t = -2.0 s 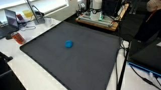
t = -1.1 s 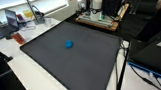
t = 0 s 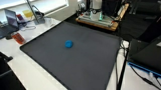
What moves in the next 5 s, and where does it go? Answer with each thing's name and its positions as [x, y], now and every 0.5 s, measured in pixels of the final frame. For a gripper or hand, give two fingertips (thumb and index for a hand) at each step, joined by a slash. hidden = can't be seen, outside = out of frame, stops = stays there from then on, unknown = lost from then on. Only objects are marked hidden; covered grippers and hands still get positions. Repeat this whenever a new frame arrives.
gripper: outside [69, 4]/[80, 5] [66, 15]/[76, 16] [66, 26]/[76, 28] [66, 31]/[76, 33] [66, 31]/[76, 33] [66, 31]/[76, 33] [66, 31]/[75, 34] [65, 33]/[74, 36] [63, 38]/[72, 43] [61, 42]/[69, 47]

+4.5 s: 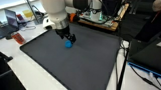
gripper: [63, 38]/[72, 43] [60, 42]/[69, 48] [61, 43]/[69, 50] [65, 42]/[72, 50] [67, 40]/[74, 47] [69, 36]/[76, 42] [68, 35]/[76, 38] [69, 37]/[78, 37] [67, 37]/[76, 35] [63, 31]/[70, 27] [62, 33]/[70, 28]

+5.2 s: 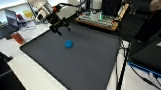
gripper: [62, 35]/[70, 31] [62, 38]/[70, 37] [63, 38]/[70, 37] [65, 41]/[72, 42] [64, 44]/[72, 46] [65, 45]/[72, 47] [66, 45]/[69, 46] [67, 45]/[69, 46] [65, 43]/[71, 45] [63, 40]/[71, 44] [65, 38]/[74, 43]

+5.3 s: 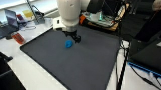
human hand: outside outside outside outside outside outside outside [152, 2]/[150, 6] [146, 1]/[144, 3] outside outside
gripper: [67, 36]/[75, 42] [68, 32]/[76, 40] [70, 34]/[77, 44] [71, 38]/[77, 48] [59, 38]/[66, 46] [53, 37]/[62, 43] [55, 39]/[63, 43] [56, 43]/[63, 45] [55, 45]/[61, 46] [53, 46]/[59, 46] [54, 46]/[59, 46]

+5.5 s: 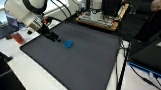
gripper: [55, 41]/[60, 41] [57, 38]/[62, 39] [61, 37]/[66, 37] [66, 32]/[72, 32] [69, 27]/[75, 27] [71, 26]/[79, 27] [73, 27]/[80, 28] [73, 29]/[81, 30] [70, 28]/[77, 31] [70, 29]/[78, 32] [69, 34]/[76, 37]

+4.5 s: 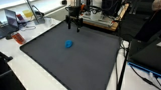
gripper: [70, 29]/[78, 32] [69, 34]/[77, 37] [66, 38]/[74, 41] [62, 40]/[72, 41] [63, 41]/[72, 41] [65, 43]/[73, 42] [67, 44]/[71, 44] [68, 44]/[70, 44] [65, 44]/[71, 43] [64, 41]/[73, 41] [64, 35]/[74, 35]

